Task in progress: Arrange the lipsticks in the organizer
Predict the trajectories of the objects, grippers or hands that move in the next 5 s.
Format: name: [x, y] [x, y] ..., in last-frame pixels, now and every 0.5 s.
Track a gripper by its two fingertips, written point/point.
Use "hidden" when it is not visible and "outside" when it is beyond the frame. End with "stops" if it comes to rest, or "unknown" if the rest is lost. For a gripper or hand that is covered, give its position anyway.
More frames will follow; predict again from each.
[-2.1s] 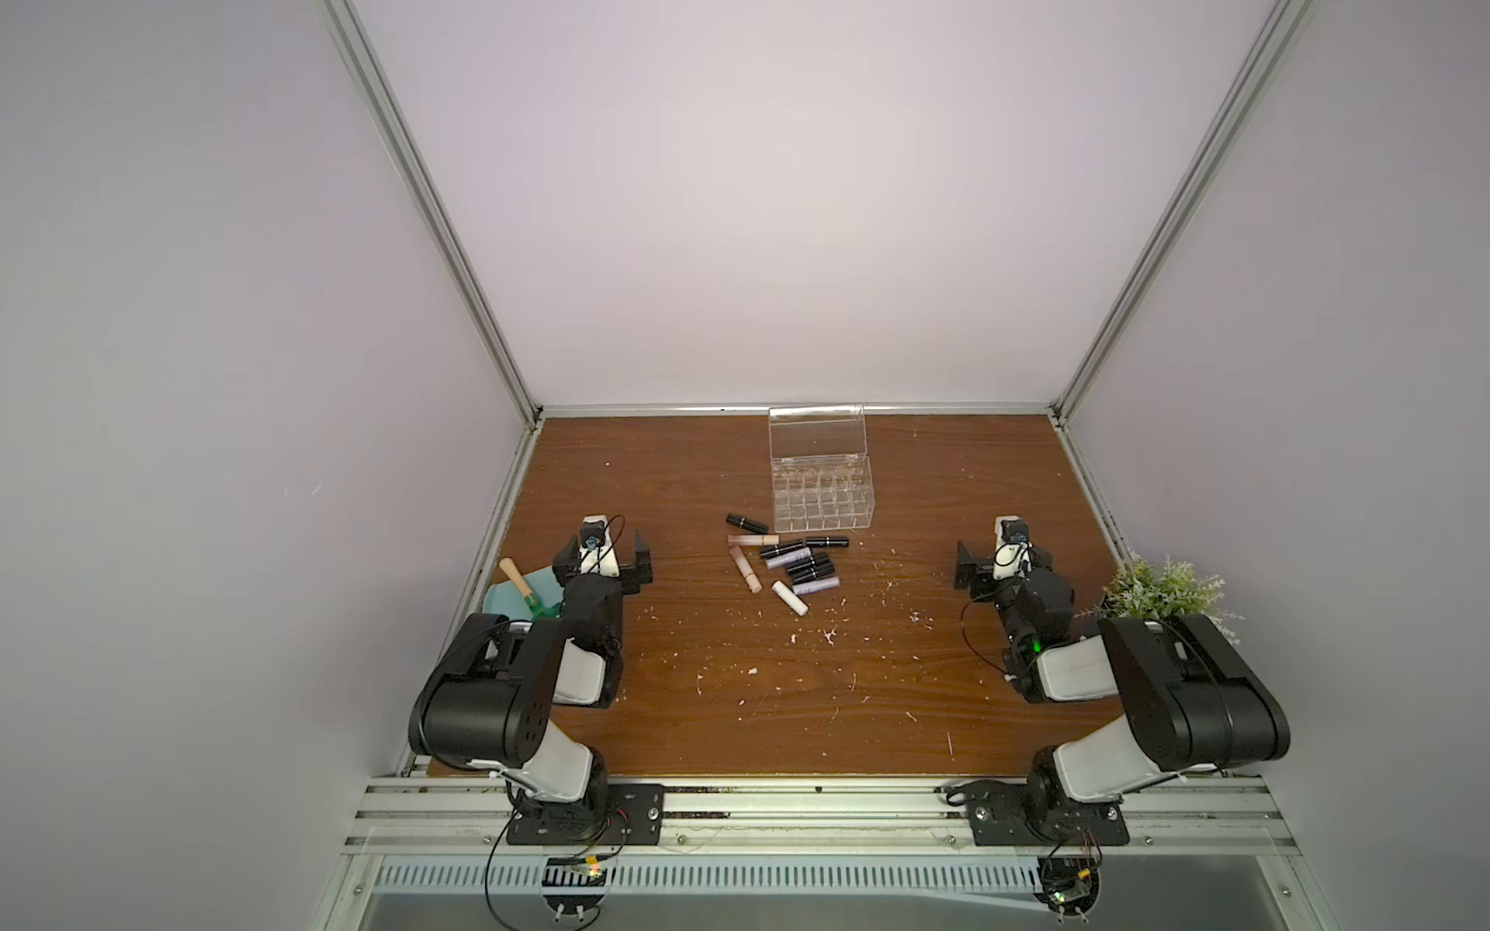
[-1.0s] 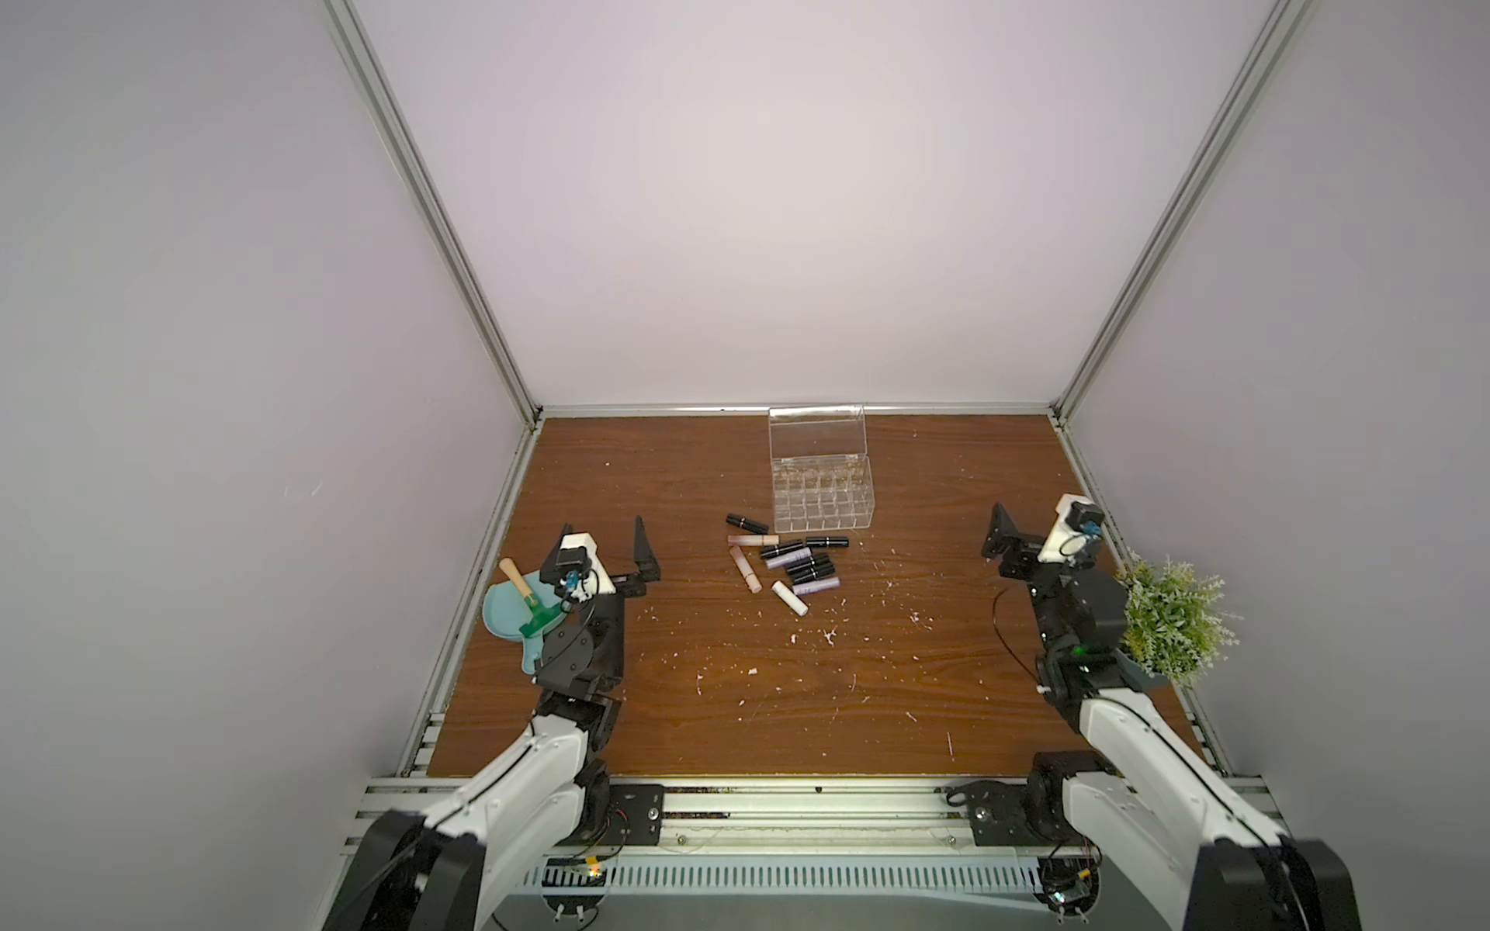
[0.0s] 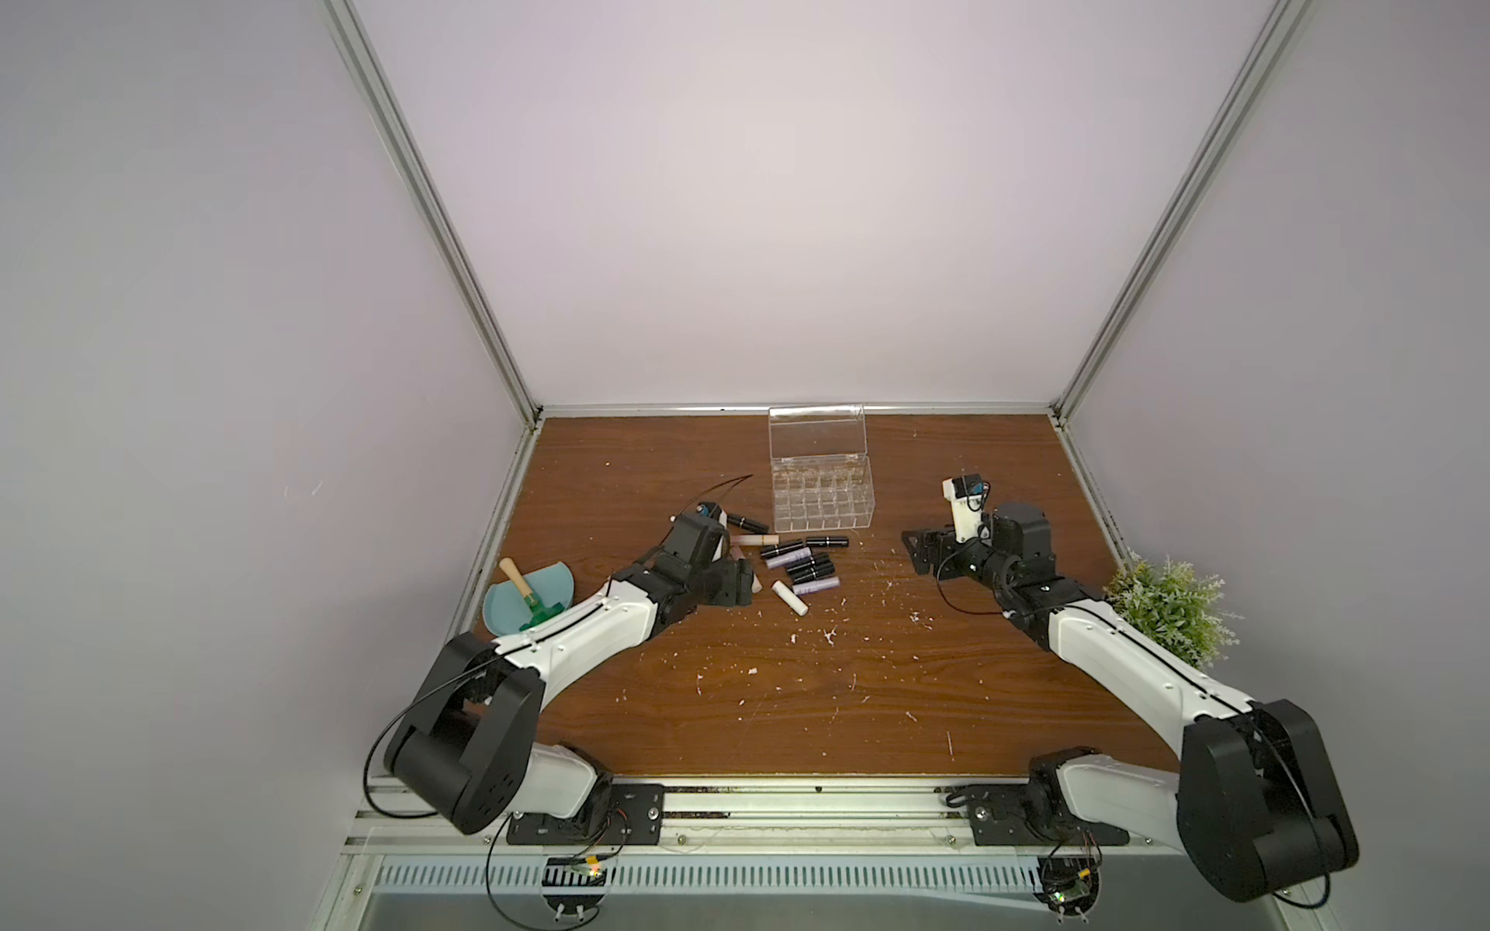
peach pink lipstick: [745, 568] [745, 568] hidden hidden hidden hidden hidden [794, 533] [806, 546] [811, 540] [819, 523]
robot's left gripper: [708, 574]/[752, 574] [712, 585]/[753, 585] [722, 578]/[758, 577] [725, 573]/[754, 573] [722, 578]/[748, 578] [731, 578]/[746, 578] [732, 588]/[741, 589] [792, 555]/[798, 558] [800, 568]/[805, 572] [799, 567]/[806, 573] [773, 547]/[802, 566]
robot's right gripper: [904, 536]/[945, 530] [903, 538]/[943, 531] [903, 538]/[943, 531] [903, 538]/[943, 531] [903, 538]/[943, 531] [903, 538]/[944, 530] [897, 542]/[939, 534] [852, 531]/[871, 517] [817, 535]/[818, 526] [813, 535]/[813, 532] [812, 517]/[813, 514]

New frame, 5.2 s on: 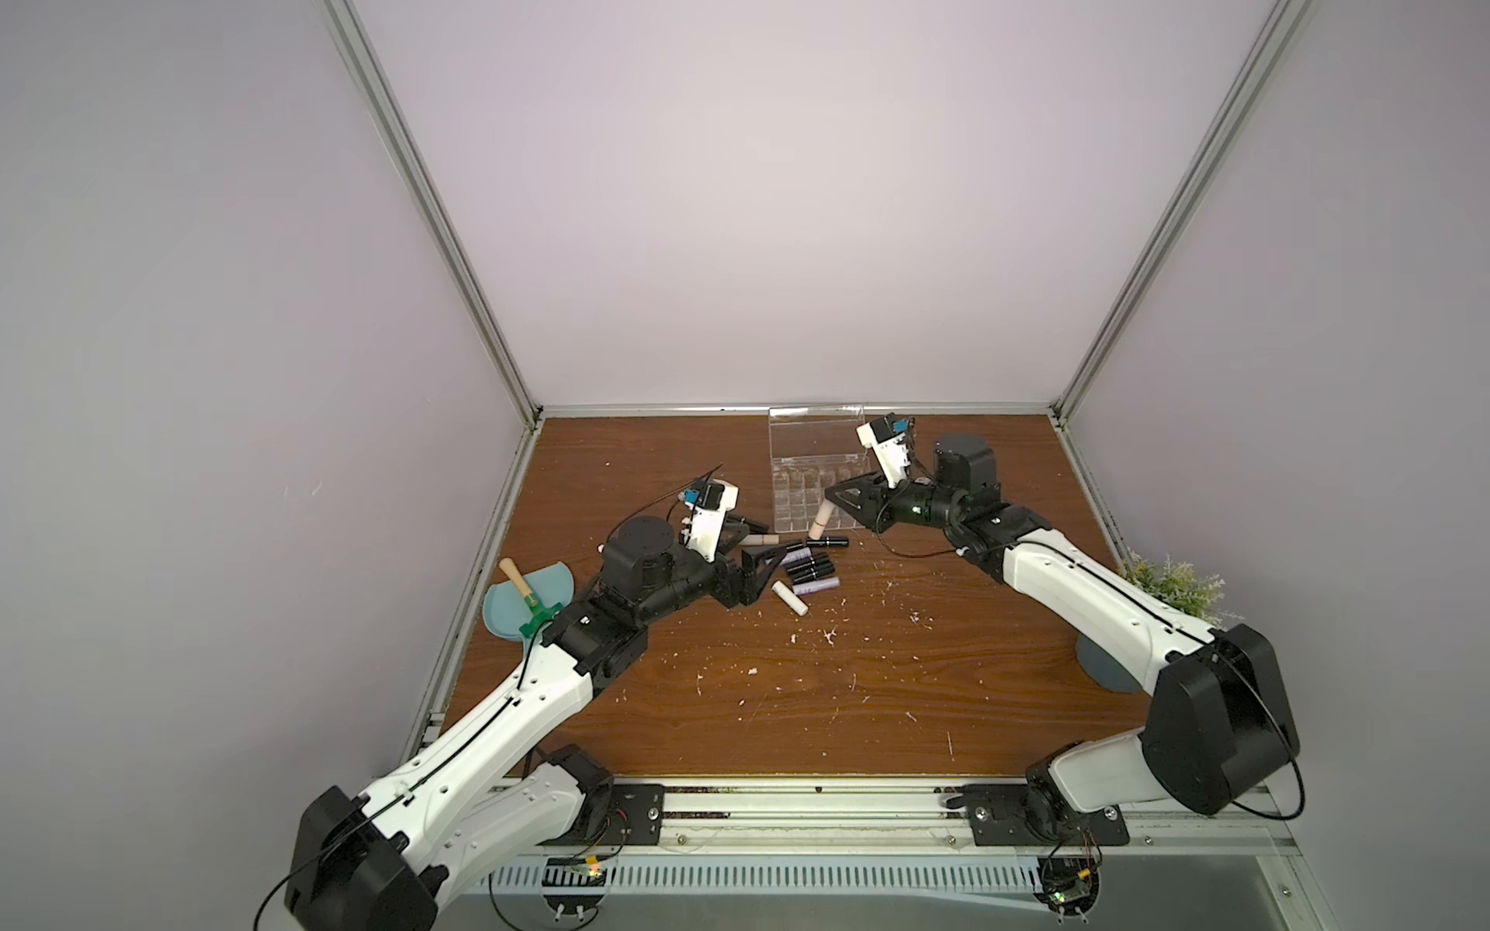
peach pink lipstick: [822, 517] [864, 503] hidden hidden hidden hidden hidden hidden [861, 477] stops
robot's left gripper: [751, 532]/[785, 550] [741, 546]/[777, 560] [742, 544]/[778, 558] [746, 547]/[781, 561] [749, 550]/[784, 565] [749, 550]/[784, 564] [749, 549]/[784, 564] [742, 565]/[775, 575] [736, 577]/[768, 582] [710, 562]/[739, 562] [710, 559]/[738, 560]
robot's right gripper: [827, 492]/[832, 489] [860, 480]/[869, 478] [865, 463]/[874, 461] [858, 452]/[866, 450] [860, 439]/[868, 437] [861, 449]/[869, 447] [854, 463]/[877, 457] [872, 469]/[912, 461] [836, 537]/[863, 523] [785, 608]/[810, 590] [785, 610]/[808, 596]

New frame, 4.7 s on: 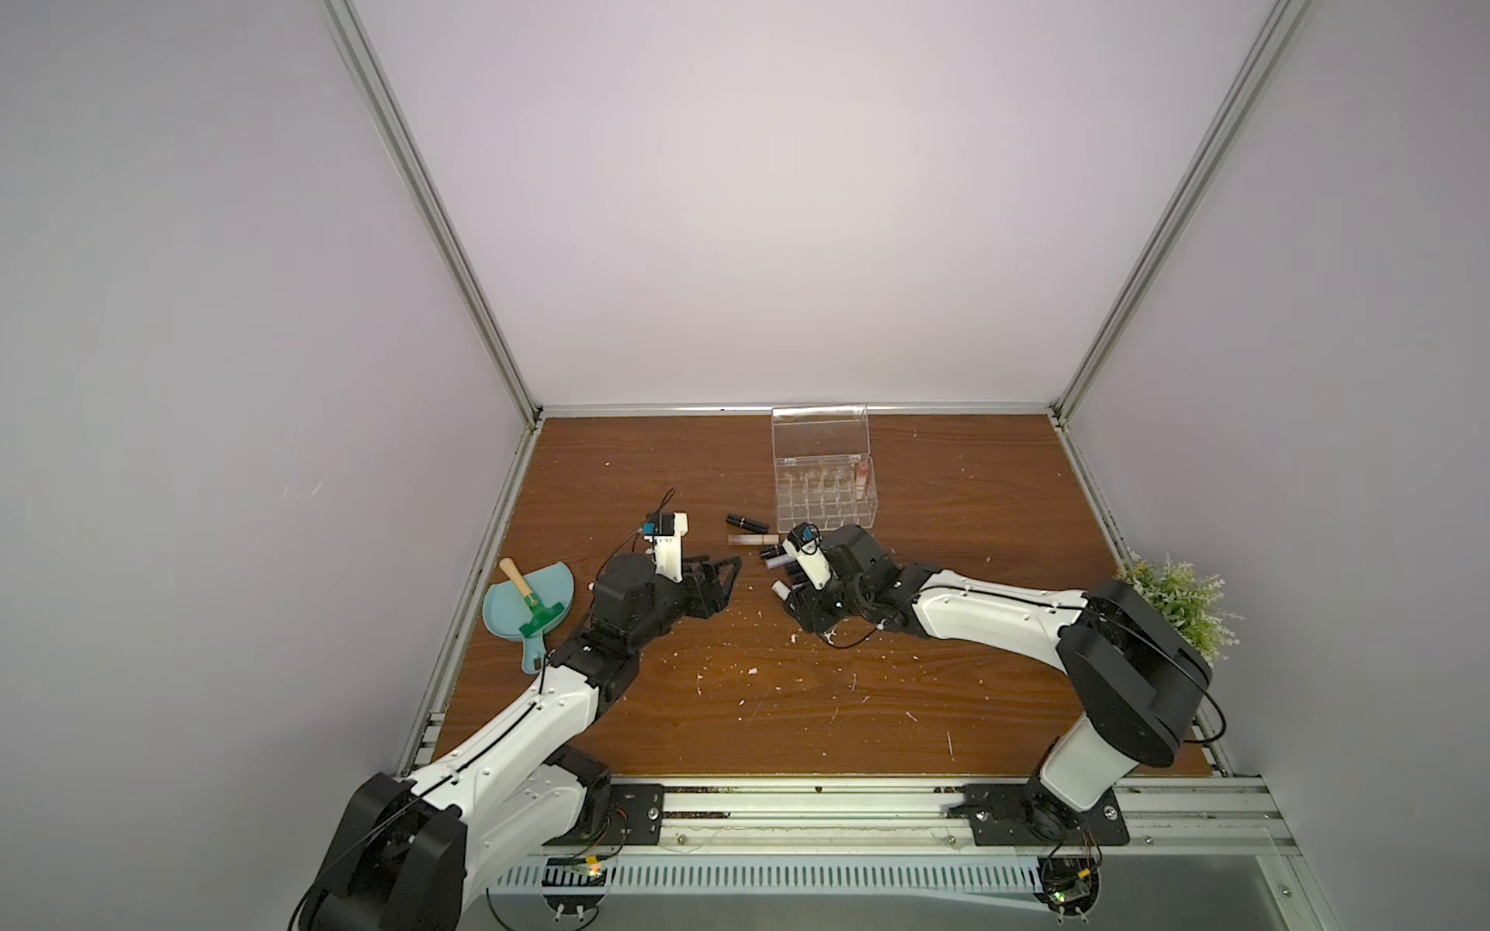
white lipstick: [789, 598] [789, 598] [789, 598] [782, 598] [784, 580] [783, 569] [778, 570] [779, 573] [780, 575] [791, 537] [850, 492]
robot's left gripper: [710, 560]/[738, 560] [710, 560]/[739, 560] [710, 557]/[738, 558] [708, 556]/[736, 557] [728, 559]/[751, 559] [753, 561]/[765, 561] [755, 560]/[768, 561] [763, 561]/[771, 561] [765, 559]/[772, 559] [779, 522]/[785, 523] [846, 481]/[854, 486]
robot's right gripper: [782, 606]/[806, 591] [780, 610]/[801, 597] [781, 614]/[798, 604] [781, 615]/[789, 610] [786, 603]/[794, 597] [781, 584]/[788, 577] [774, 585]/[781, 578] [772, 587]/[779, 580] [771, 586]/[779, 579] [778, 594]/[814, 562] [897, 539]/[952, 524]

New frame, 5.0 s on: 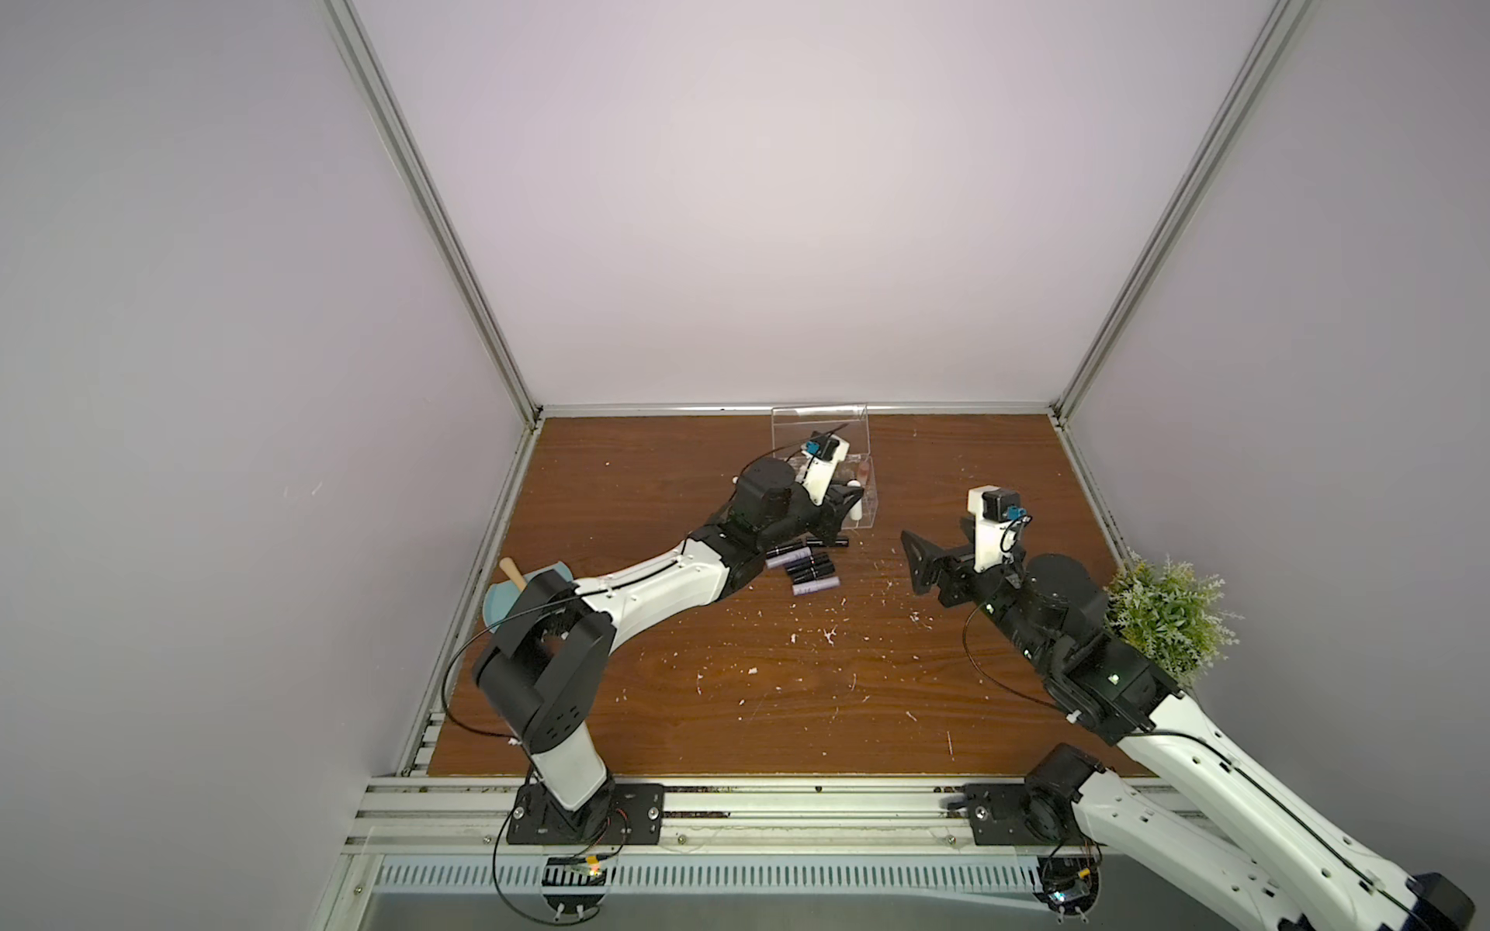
robot's left gripper: [850, 483]/[858, 488] [862, 459]/[870, 464] [854, 454]/[862, 458] [851, 444]/[859, 447] [847, 447]/[858, 451] [840, 450]/[858, 457] [818, 458]/[849, 468] [783, 504]/[816, 511] [735, 525]/[769, 530] [709, 540]/[740, 540] [707, 538]/[738, 538]
robot's right gripper: [901, 537]/[957, 523] [922, 540]/[978, 530] [940, 540]/[998, 533] [940, 541]/[998, 534] [940, 540]/[997, 534] [941, 541]/[998, 535] [897, 557]/[950, 546] [841, 590]/[881, 575] [811, 583]/[845, 564] [802, 596]/[832, 575] [800, 607]/[828, 586]

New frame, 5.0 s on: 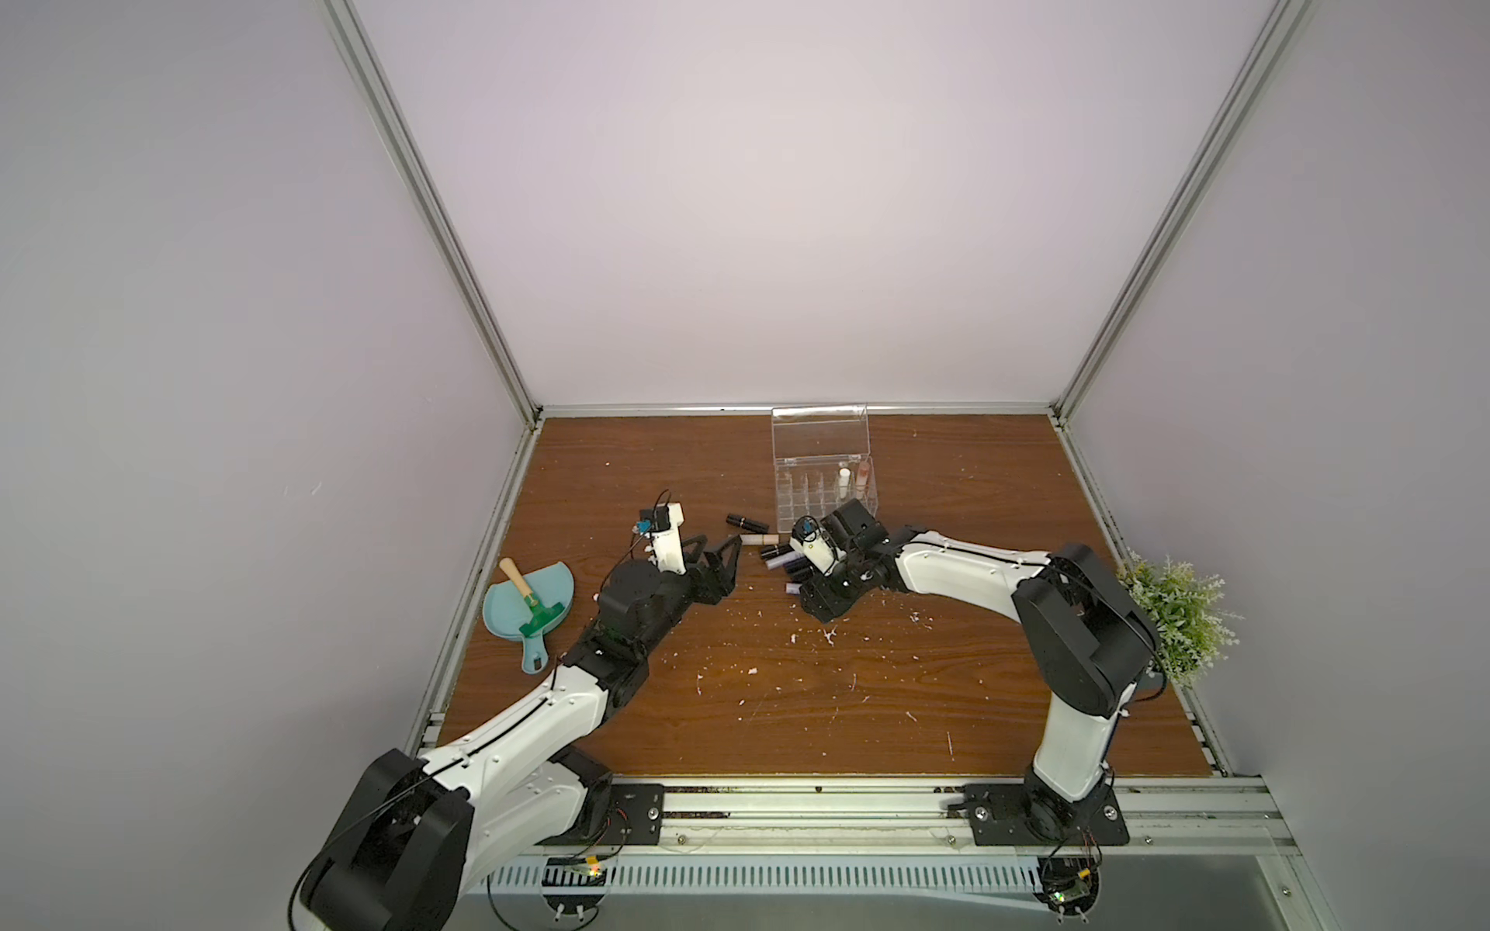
lavender lipstick: [808, 589] [805, 600] [805, 604] [805, 589] [792, 573] [783, 578] [781, 580] [784, 573] [786, 565] [794, 519] [817, 478]
robot's left gripper: [707, 538]/[738, 538] [707, 539]/[738, 539] [710, 538]/[738, 539] [722, 541]/[744, 543] [744, 550]/[757, 551] [762, 555]/[772, 559] [767, 558]/[771, 559] [770, 562]/[773, 563] [772, 555]/[774, 555] [785, 504]/[789, 504] [812, 455]/[818, 456]
robot's right gripper: [800, 607]/[828, 586] [798, 615]/[821, 594] [804, 620]/[818, 608] [815, 618]/[822, 612] [797, 586]/[802, 580] [784, 594]/[789, 587] [780, 592]/[785, 586] [779, 586]/[783, 580] [777, 586]/[786, 574] [808, 578]/[846, 543] [875, 541]/[920, 522]

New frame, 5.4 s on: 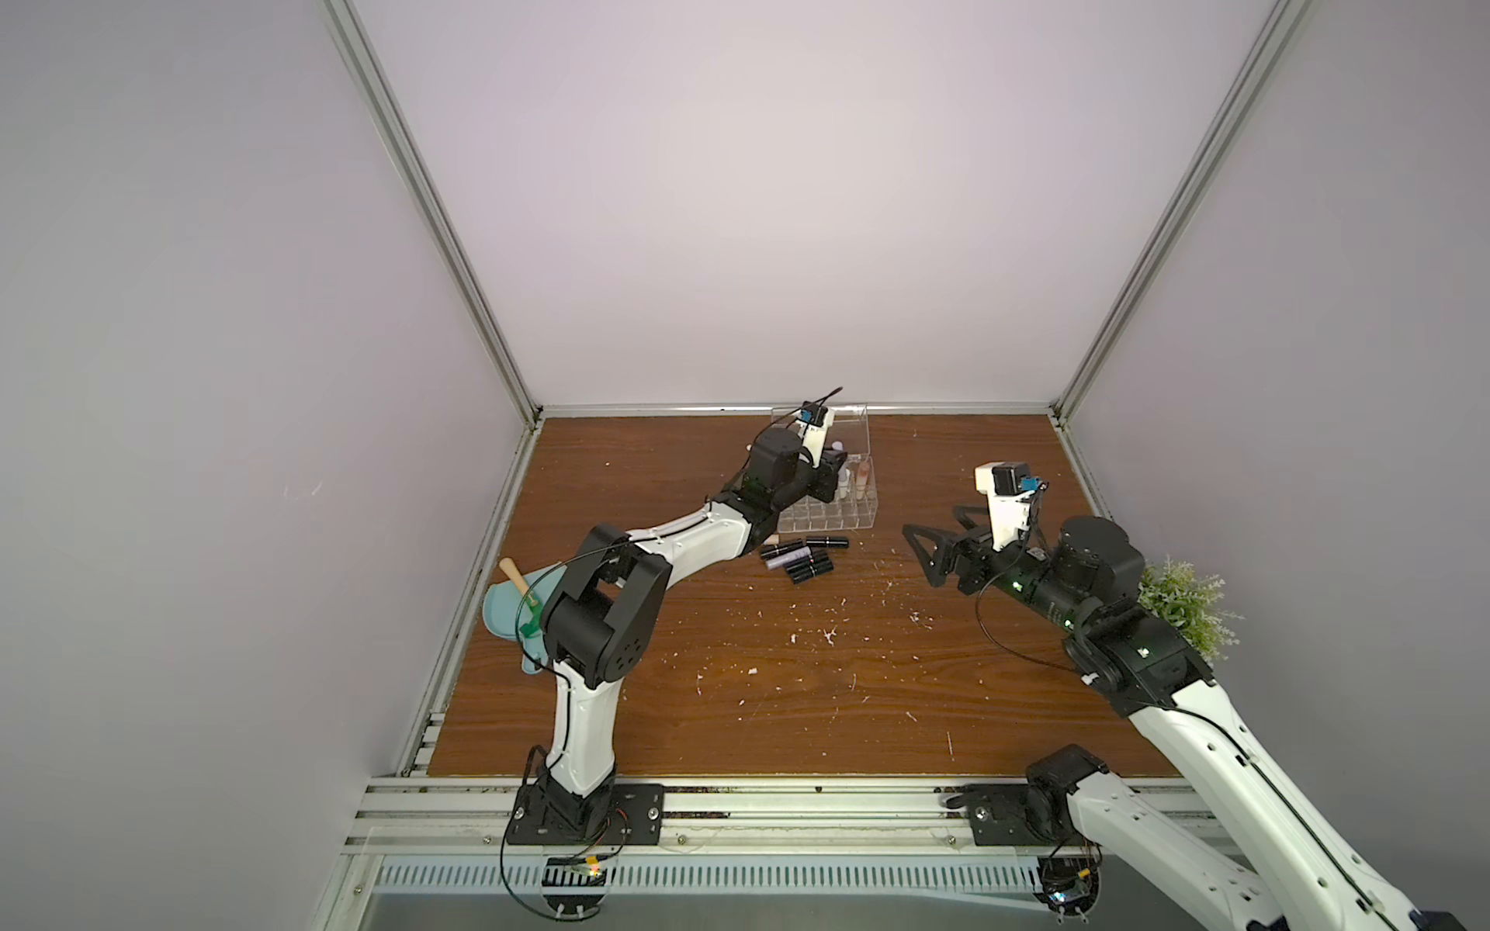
robot's left gripper: [838, 451]/[845, 454] [838, 447]/[845, 450] [834, 451]/[841, 454] [819, 464]/[843, 473] [761, 465]/[790, 471] [720, 563]/[743, 567] [732, 572]/[753, 575] stops
robot's right gripper: [906, 528]/[952, 511] [917, 527]/[962, 511] [923, 529]/[968, 514] [911, 534]/[953, 519] [865, 575]/[900, 565] [818, 579]/[854, 565] [803, 566]/[838, 552] [797, 567]/[831, 553] [790, 583]/[822, 568] [792, 593]/[824, 575] [786, 620]/[813, 598]

